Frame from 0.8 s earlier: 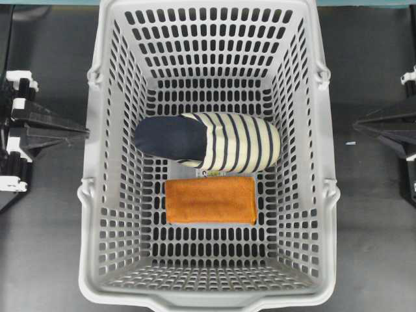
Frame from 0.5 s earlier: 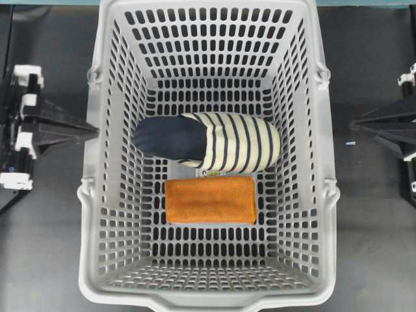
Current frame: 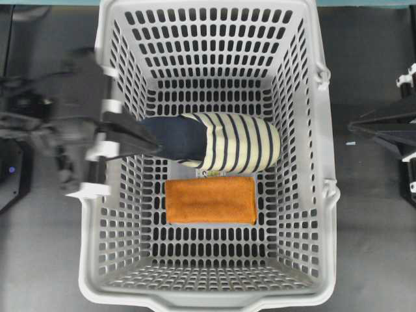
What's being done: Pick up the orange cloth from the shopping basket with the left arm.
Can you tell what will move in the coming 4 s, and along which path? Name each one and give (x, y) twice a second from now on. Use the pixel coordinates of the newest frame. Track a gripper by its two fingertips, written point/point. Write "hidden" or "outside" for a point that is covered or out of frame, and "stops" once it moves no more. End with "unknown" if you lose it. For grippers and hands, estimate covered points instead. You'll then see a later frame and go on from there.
orange cloth: (210, 200) (210, 200) (210, 201) (210, 201) (210, 199) (209, 194) (209, 189) (210, 175) (211, 167)
left gripper: (160, 146)/(159, 150) (196, 144)/(195, 193) (199, 158)/(197, 201) (200, 172)/(199, 208) (201, 180)/(200, 208) (200, 179)/(200, 196) (200, 177)/(200, 185) (201, 161)/(201, 168) (202, 151)/(202, 159)

